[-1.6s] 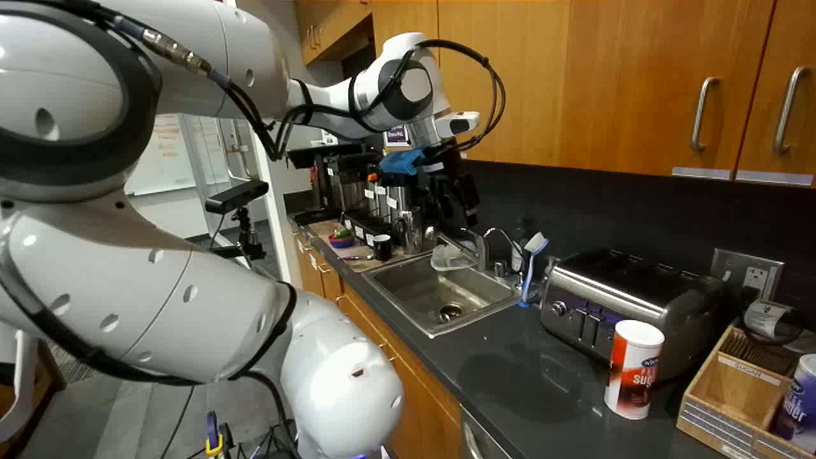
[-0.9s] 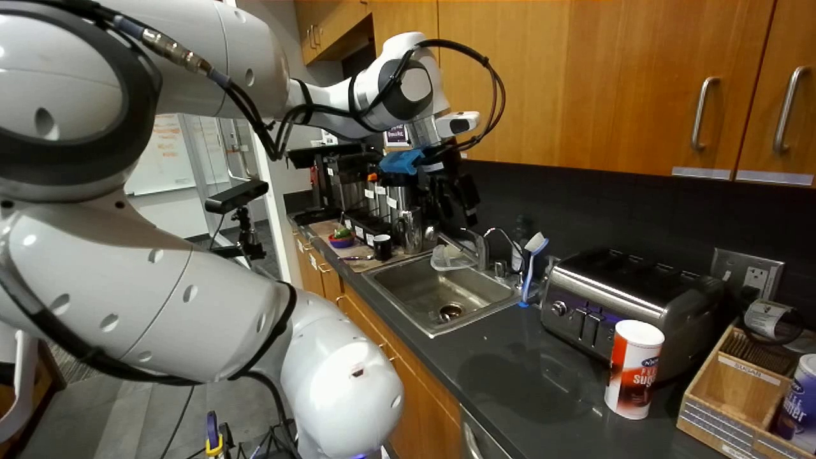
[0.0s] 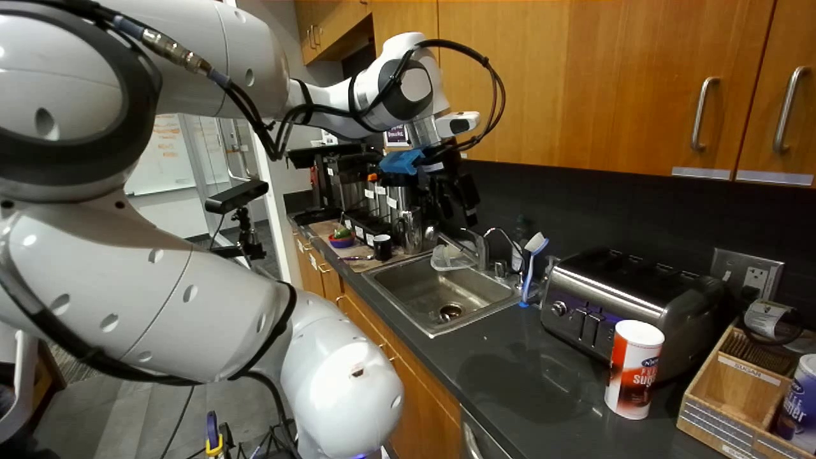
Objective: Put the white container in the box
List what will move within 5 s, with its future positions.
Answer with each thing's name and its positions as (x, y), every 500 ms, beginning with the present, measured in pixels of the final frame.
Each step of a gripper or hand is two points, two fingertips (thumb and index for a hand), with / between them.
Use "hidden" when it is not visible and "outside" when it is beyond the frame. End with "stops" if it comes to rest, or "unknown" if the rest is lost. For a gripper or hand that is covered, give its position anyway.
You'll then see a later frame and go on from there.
operator's hand: outside outside outside outside (57, 268)/(87, 274) (67, 279)/(99, 283) (76, 290)/(111, 292) (72, 307)/(109, 309) (66, 322)/(104, 325) (62, 330)/(99, 332) (57, 339)/(94, 339)
gripper: (472, 225)/(450, 217) (472, 225)/(450, 217) (473, 226)/(451, 218) (485, 247)/(464, 238) (510, 277)/(488, 265) (535, 287)/(506, 274) (571, 267)/(530, 259) (603, 292)/(555, 282) (611, 314)/(562, 301) (611, 328)/(562, 313) (610, 342)/(562, 325)

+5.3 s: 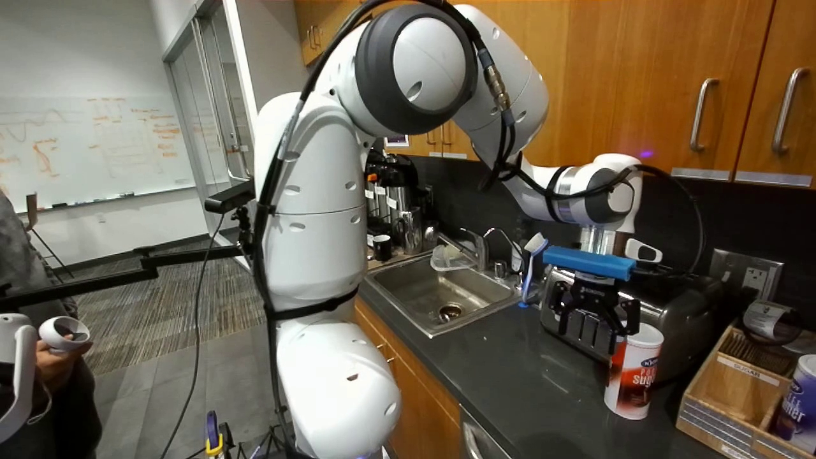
operator's hand: (54, 344)/(90, 344) (52, 341)/(89, 338) (48, 336)/(84, 333) (44, 328)/(78, 329) (41, 323)/(74, 324) (52, 326)/(88, 321) (53, 334)/(89, 329) (61, 341)/(97, 336) (64, 341)/(100, 335) (62, 340)/(98, 334) (61, 347)/(97, 341)
gripper: (610, 352)/(563, 334) (617, 356)/(570, 337) (631, 336)/(587, 317) (643, 326)/(597, 310) (658, 339)/(609, 325) (654, 335)/(606, 322) (653, 334)/(604, 323) (658, 336)/(608, 326) (653, 336)/(605, 326) (671, 329)/(621, 323) (672, 330)/(621, 325)

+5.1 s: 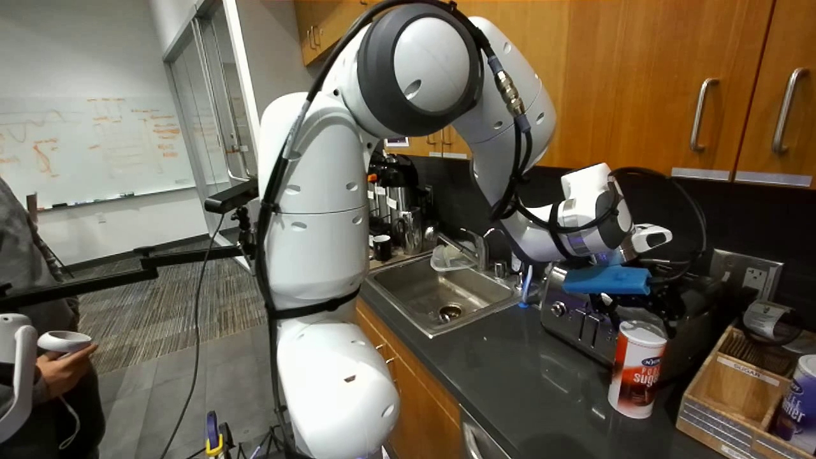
operator's hand: (61, 352)/(98, 346) (60, 349)/(95, 343) (59, 349)/(93, 346) (52, 338)/(88, 336) (48, 331)/(85, 330) (46, 330)/(82, 329) (42, 303)/(78, 299) (42, 299)/(79, 298) (29, 293)/(60, 293) (9, 285)/(32, 288) outside
gripper: (671, 334)/(621, 329) (672, 345)/(621, 339) (671, 345)/(624, 339) (664, 343)/(619, 333) (644, 333)/(602, 318) (651, 336)/(609, 319) (650, 328)/(607, 312) (640, 310)/(596, 295) (636, 320)/(592, 304) (623, 336)/(579, 316) (611, 352)/(569, 329)

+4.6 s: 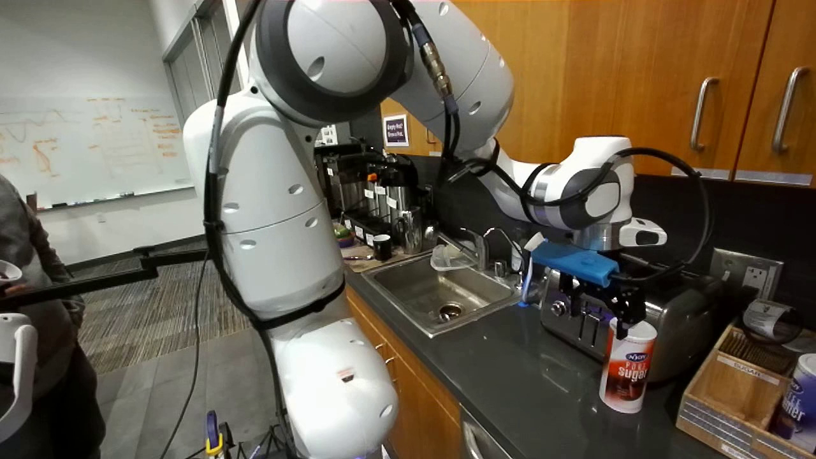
white and red sugar canister: (627, 365) (627, 365) (627, 365) (627, 365) (631, 364) (636, 365) (641, 368) (647, 373) (639, 364) (630, 353) (626, 337)
operator's hand: (5, 283)/(27, 287) outside outside outside outside (19, 319)/(40, 326) (21, 330)/(43, 336) (35, 367)/(62, 368) (23, 330)/(44, 333) (10, 287)/(22, 293) (0, 254)/(6, 262)
gripper: (620, 336)/(577, 316) (612, 360)/(570, 336) (621, 374)/(584, 344) (626, 354)/(591, 326) (634, 354)/(596, 327) (637, 341)/(599, 317) (638, 341)/(600, 317) (662, 353)/(619, 329) (681, 359)/(639, 338) (666, 357)/(629, 332) (647, 322)/(613, 298)

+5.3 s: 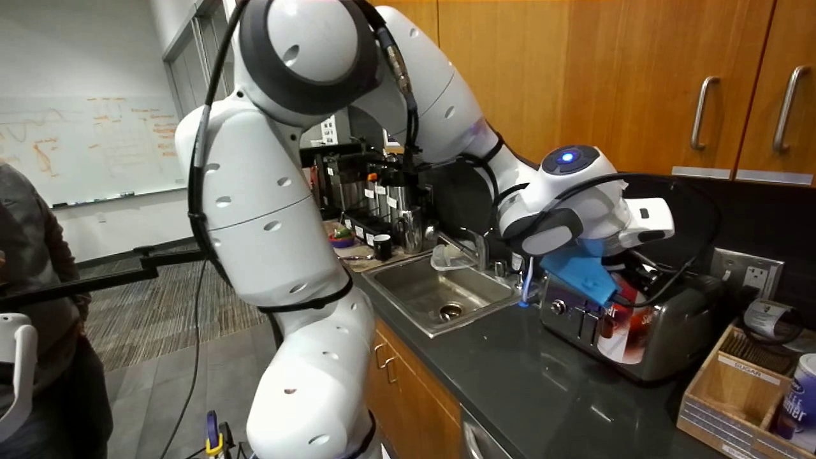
white and red sugar canister: (631, 316) (648, 327) (658, 320) (675, 319) (694, 320) (706, 323) (714, 330) (714, 327) (712, 324) (719, 324) (722, 303)
operator's hand: (0, 252)/(4, 259) (4, 272)/(29, 270) (18, 283)/(52, 279) (27, 296)/(61, 294) (34, 310)/(69, 309) (38, 322)/(73, 321) (41, 330)/(76, 327) (51, 340)/(87, 336) (66, 358)/(101, 353) (40, 310)/(75, 305) (38, 320)/(73, 319)
gripper: (653, 301)/(615, 281) (673, 306)/(631, 288) (682, 296)/(639, 280) (705, 293)/(659, 277) (734, 297)/(684, 280) (729, 298)/(680, 282) (746, 304)/(694, 288) (739, 301)/(689, 285) (738, 298)/(688, 283) (747, 299)/(696, 284) (750, 277)/(699, 263)

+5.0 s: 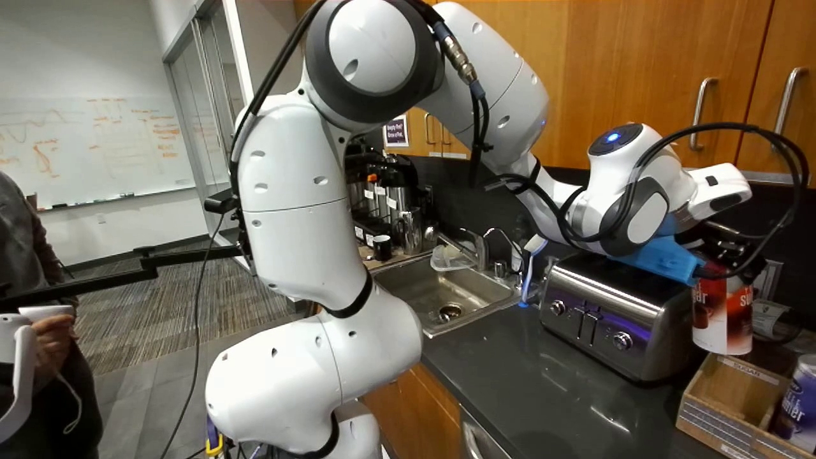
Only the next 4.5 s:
white and red sugar canister: (722, 303) (730, 318) (729, 339) (706, 341) (712, 348) (730, 354) (742, 364) (743, 370) stops
operator's hand: (38, 320)/(73, 319) (42, 362)/(77, 358) (54, 375)/(89, 371) (59, 389)/(94, 384) (66, 402)/(100, 397) (73, 411)/(106, 405) (63, 407)/(96, 400) outside outside outside
gripper: (750, 277)/(699, 263) (763, 291)/(711, 274) (759, 313)/(708, 293) (722, 318)/(678, 298) (753, 325)/(705, 304) (764, 326)/(718, 305) (782, 345)/(735, 324) (788, 340)/(742, 315) (789, 337)/(735, 307) (790, 336)/(734, 305)

